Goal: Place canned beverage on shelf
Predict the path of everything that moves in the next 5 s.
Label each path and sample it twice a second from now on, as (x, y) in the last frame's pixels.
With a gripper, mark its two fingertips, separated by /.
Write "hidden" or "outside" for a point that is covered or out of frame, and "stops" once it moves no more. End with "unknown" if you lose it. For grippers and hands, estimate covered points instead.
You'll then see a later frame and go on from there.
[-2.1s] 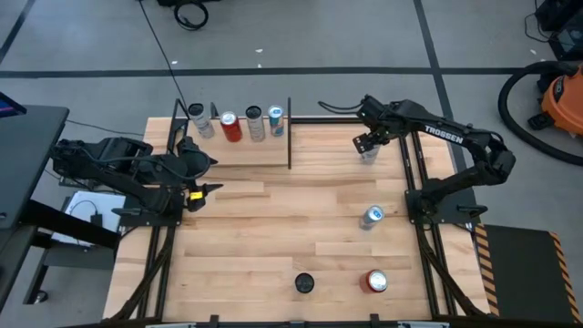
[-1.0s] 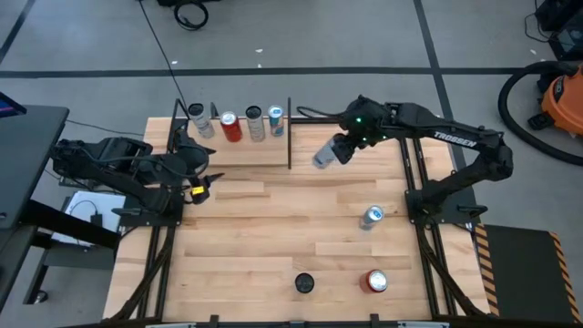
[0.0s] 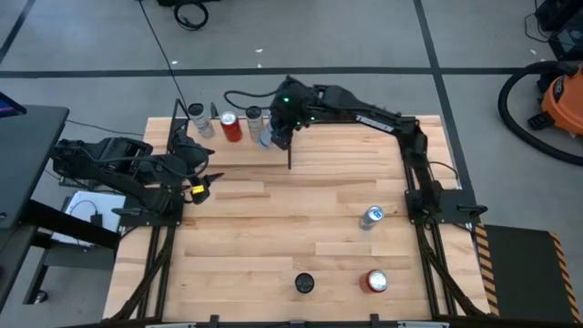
silver can with black lid: (271, 133) (268, 145) stops
robot's left gripper: (215, 153)/(224, 173) (215, 153)/(224, 173) (215, 153)/(224, 173) (215, 153)/(224, 173) (215, 153)/(224, 173) (215, 153)/(224, 173) (216, 152)/(224, 173) (224, 147)/(235, 167) (242, 135)/(256, 152) (247, 124)/(262, 135) (256, 128)/(272, 139)
robot's right gripper: (272, 134)/(279, 121) (270, 144)/(275, 132) (271, 145)/(277, 133) (269, 141)/(276, 128) (270, 144)/(277, 130) (268, 144)/(275, 128) (268, 145)/(275, 129) (271, 139)/(277, 122) (291, 126)/(297, 107) (314, 121)/(321, 101) (318, 119)/(324, 98)

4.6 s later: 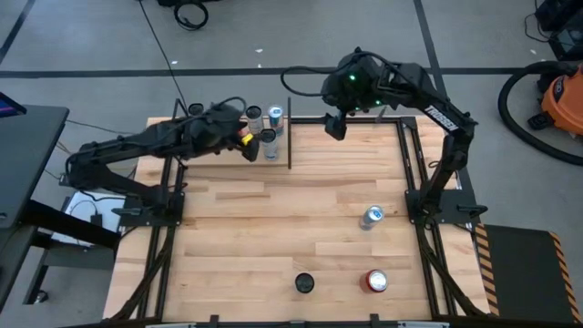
silver can with black lid: (270, 144) (271, 144) (271, 144) (271, 143) (271, 144) (271, 144) (270, 145) (264, 146) (251, 150) (231, 148) (208, 143)
robot's left gripper: (248, 124)/(264, 134) (256, 127)/(272, 137) (263, 129)/(279, 138) (263, 128)/(279, 137) (262, 130)/(277, 140) (262, 131)/(277, 140) (261, 132)/(276, 141) (262, 137)/(273, 146) (247, 137)/(256, 148) (222, 134)/(232, 145) (200, 126)/(211, 138)

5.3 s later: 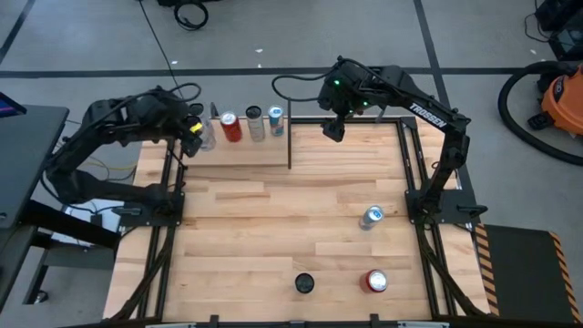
silver can with black lid: (202, 136) (202, 144) (204, 150) (203, 148) (204, 145) stops
robot's left gripper: (188, 121)/(201, 132) (192, 137)/(203, 148) (194, 140)/(206, 148) (193, 136)/(205, 142) (192, 133)/(206, 140) (191, 128)/(207, 135) (188, 127)/(204, 131) (188, 132)/(205, 134) (191, 133)/(209, 136) (190, 133)/(206, 138) (192, 131)/(203, 139)

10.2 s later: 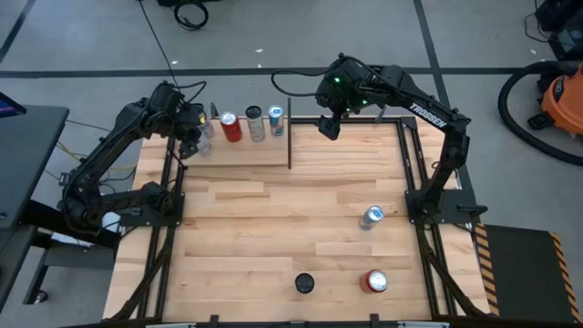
robot's left gripper: (192, 128)/(198, 141) (189, 132)/(194, 145) (192, 129)/(197, 142) (194, 128)/(200, 140) (193, 129)/(199, 142) (192, 130)/(200, 145) (191, 114)/(201, 129) (188, 132)/(201, 141) (191, 142)/(205, 152) (200, 161)/(212, 172) (198, 154)/(211, 165)

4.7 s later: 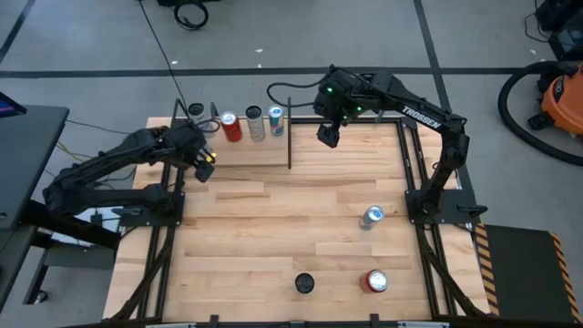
robot's left gripper: (196, 156)/(209, 167) (196, 153)/(210, 164) (191, 148)/(206, 158) (188, 143)/(203, 153) (189, 147)/(204, 157) (199, 148)/(213, 158) (193, 143)/(209, 153) (188, 145)/(204, 155) (211, 150)/(224, 162) (233, 160)/(241, 176) (235, 162)/(241, 180)
robot's right gripper: (316, 136)/(324, 119) (316, 136)/(324, 119) (316, 136)/(324, 119) (317, 136)/(324, 119) (317, 136)/(324, 119) (316, 136)/(324, 119) (316, 136)/(324, 119) (316, 136)/(324, 119) (328, 151)/(336, 134) (325, 182)/(330, 164) (308, 204)/(312, 186)

